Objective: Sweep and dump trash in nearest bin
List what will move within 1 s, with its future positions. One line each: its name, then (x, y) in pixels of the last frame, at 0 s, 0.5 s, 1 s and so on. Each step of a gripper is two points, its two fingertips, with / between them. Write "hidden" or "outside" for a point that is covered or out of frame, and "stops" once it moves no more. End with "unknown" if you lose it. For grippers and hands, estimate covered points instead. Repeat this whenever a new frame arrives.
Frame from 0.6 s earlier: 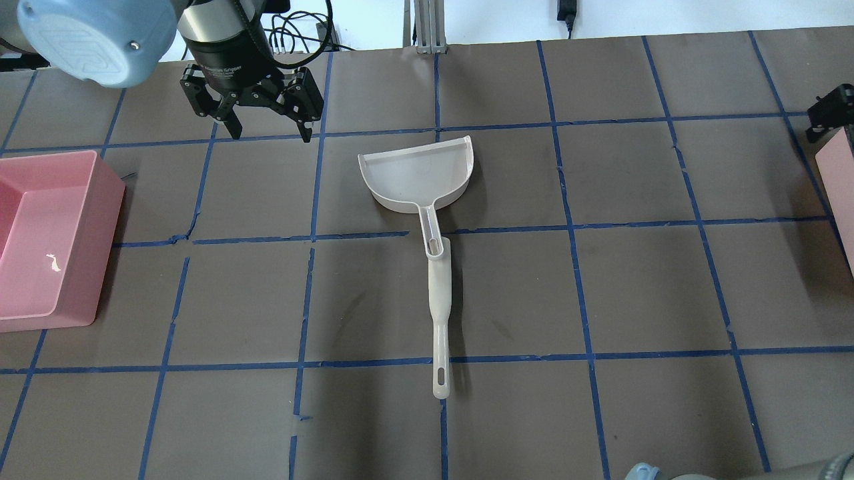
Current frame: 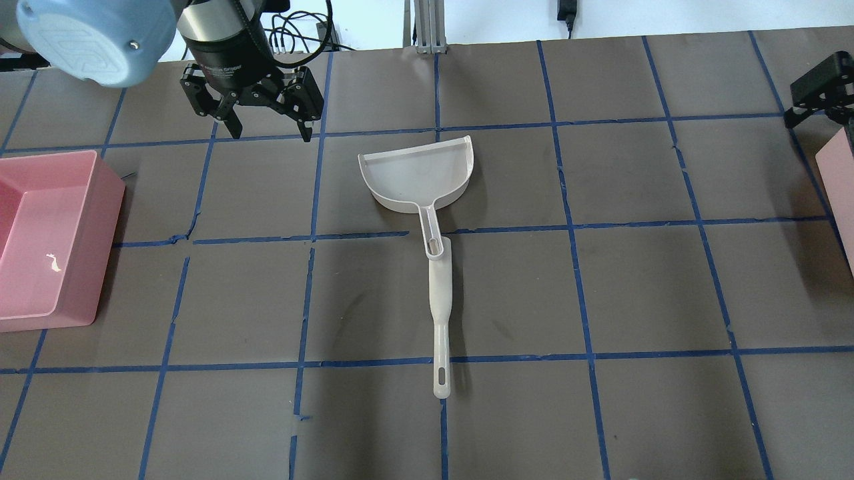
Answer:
robot's right gripper: (788, 121)/outside (711, 116)/(787, 126) (641, 123)/(716, 135)

